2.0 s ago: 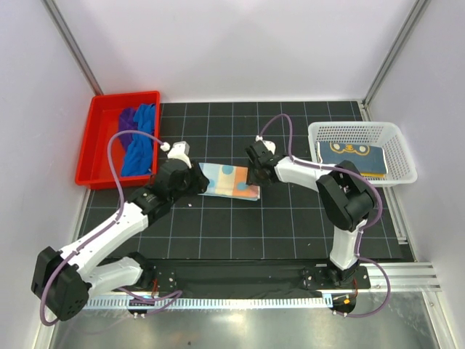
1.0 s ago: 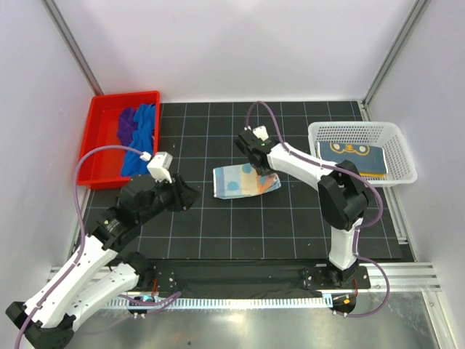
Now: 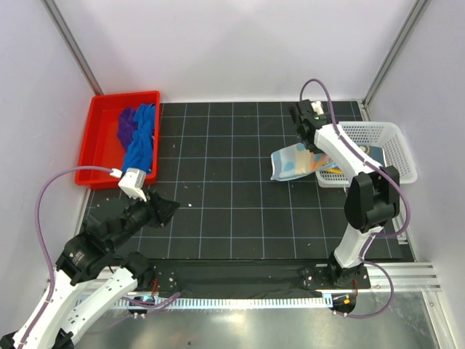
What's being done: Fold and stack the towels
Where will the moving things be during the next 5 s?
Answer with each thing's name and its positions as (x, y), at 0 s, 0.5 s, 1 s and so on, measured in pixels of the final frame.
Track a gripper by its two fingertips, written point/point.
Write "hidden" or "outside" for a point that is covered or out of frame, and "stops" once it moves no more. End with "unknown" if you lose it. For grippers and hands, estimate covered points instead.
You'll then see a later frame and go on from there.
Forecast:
pastel polka-dot towel: (302, 160) (317, 156) (328, 153) (342, 152) (351, 152) stops
left gripper: (179, 204)/(165, 224) (179, 204)/(164, 225) (180, 205)/(164, 225) (180, 206)/(164, 226) (180, 207)/(164, 227) (180, 207)/(164, 227) (179, 201)/(171, 216) (174, 186)/(186, 191) (143, 137)/(154, 141) (144, 129)/(153, 131) (148, 130)/(153, 132)
right gripper: (315, 152)/(318, 152) (325, 154)/(329, 154) (332, 154)/(336, 154) (345, 148)/(349, 148) (349, 144)/(371, 137) (347, 127)/(389, 126) (323, 119)/(359, 121) (272, 140)/(289, 145) (259, 135)/(277, 142) stops

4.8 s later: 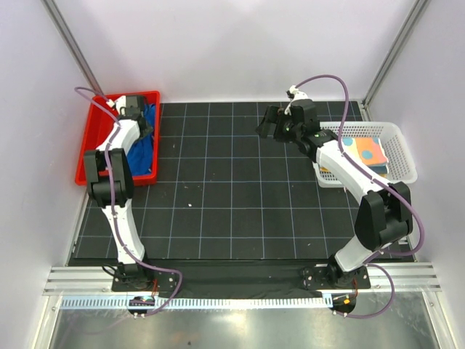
blue towel: (141, 142) (141, 142) (157, 148) (174, 153) (198, 173) (224, 196) stops
left gripper: (146, 129)/(153, 132) (150, 131)/(153, 132) (181, 142)/(183, 143) (212, 152)/(214, 154) (227, 173)/(231, 175) (237, 196)/(244, 199) (226, 169)/(236, 170) (229, 158)/(239, 158) (226, 167)/(236, 166) (229, 163)/(237, 163) (239, 157)/(244, 157)
right gripper: (257, 133)/(277, 140) (258, 132)/(278, 139) (258, 131)/(278, 139) (257, 130)/(278, 138) (254, 139)/(272, 145) (250, 150)/(264, 153) (241, 160)/(252, 162) (241, 157)/(251, 159) (241, 158)/(251, 160) (242, 156)/(251, 159) (249, 153)/(256, 157)

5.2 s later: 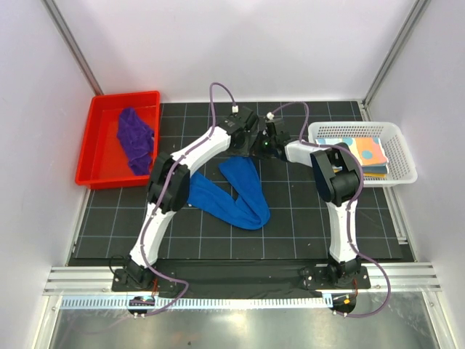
left gripper: (243, 155)/(247, 155) (249, 159)/(253, 160) (250, 162)/(253, 163) (248, 165)/(252, 166) (237, 161)/(243, 161) (223, 159)/(231, 159) (222, 147)/(232, 148) (237, 149)/(247, 149) (243, 150)/(253, 150) (244, 149)/(251, 150) (243, 148)/(246, 149)
right gripper: (251, 152)/(258, 156) (258, 153)/(263, 158) (259, 153)/(264, 158) (258, 153)/(263, 157) (255, 149)/(259, 154) (257, 149)/(259, 151) (261, 148)/(263, 150) stops

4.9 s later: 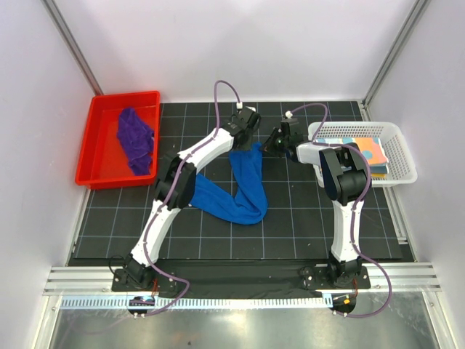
blue towel: (229, 189) (228, 180) (229, 165) (237, 138) (247, 133) (253, 144) (249, 140) (247, 133) (242, 130) (244, 138) (243, 148)
left gripper: (246, 149)/(248, 150) (225, 141)/(227, 143) (205, 131)/(207, 133) (185, 113)/(186, 116) (166, 101)/(167, 105) (153, 99)/(154, 102) (168, 79)/(169, 83) (194, 50)/(195, 53) (202, 51)/(202, 54) (205, 72)/(205, 75) (207, 94)/(207, 97)
right gripper: (261, 148)/(263, 150) (267, 142)/(268, 144) (276, 125)/(277, 128) (299, 95)/(300, 98) (321, 74)/(320, 77) (333, 70)/(332, 73) (317, 64)/(316, 68) (295, 51)/(295, 54) (283, 56)/(283, 60) (283, 70)/(283, 74) (283, 96)/(283, 99)

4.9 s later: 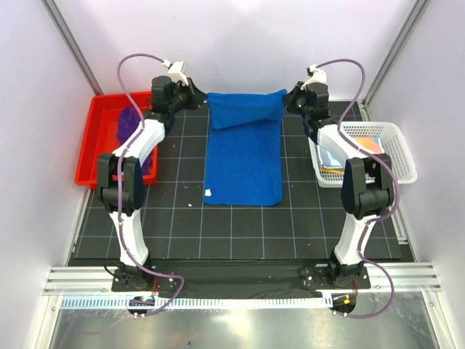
blue towel: (243, 148) (244, 143) (244, 139) (243, 141) (243, 149) (243, 155) (243, 158) (243, 159) (243, 164) stops
left gripper: (207, 95)/(207, 98) (206, 84)/(206, 87) (205, 73)/(205, 76) (206, 74)/(206, 77) (206, 90)/(206, 93) (206, 104)/(206, 107) (205, 109)/(205, 112) (204, 113)/(204, 116) (206, 131)/(206, 134) (208, 142)/(208, 145) (210, 150)/(209, 152)
right gripper: (283, 97)/(283, 100) (283, 89)/(283, 92) (281, 82)/(281, 85) (278, 84)/(278, 87) (278, 100)/(278, 103) (278, 114)/(278, 117) (276, 121)/(276, 124) (274, 129)/(275, 132) (272, 146)/(272, 149) (271, 155)/(272, 158) (271, 162)/(272, 165)

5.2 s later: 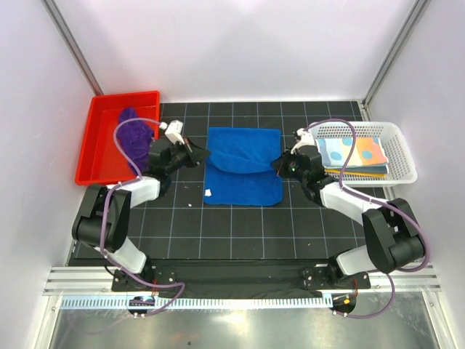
left gripper: (211, 152)/(210, 155) (210, 160)/(207, 165) (209, 169)/(205, 175) (211, 158)/(207, 167) (215, 163)/(214, 169) (215, 176)/(215, 181) (218, 181)/(217, 185) (217, 195)/(216, 199) (217, 197)/(216, 200) (217, 197)/(216, 201) (215, 205)/(214, 209)
right gripper: (271, 164)/(272, 167) (269, 173)/(272, 177) (267, 182)/(273, 188) (271, 173)/(277, 180) (271, 169)/(275, 174) (274, 182)/(277, 187) (281, 187)/(284, 191) (282, 187)/(285, 192) (278, 184)/(281, 189) (275, 186)/(278, 190) (281, 193)/(284, 197)

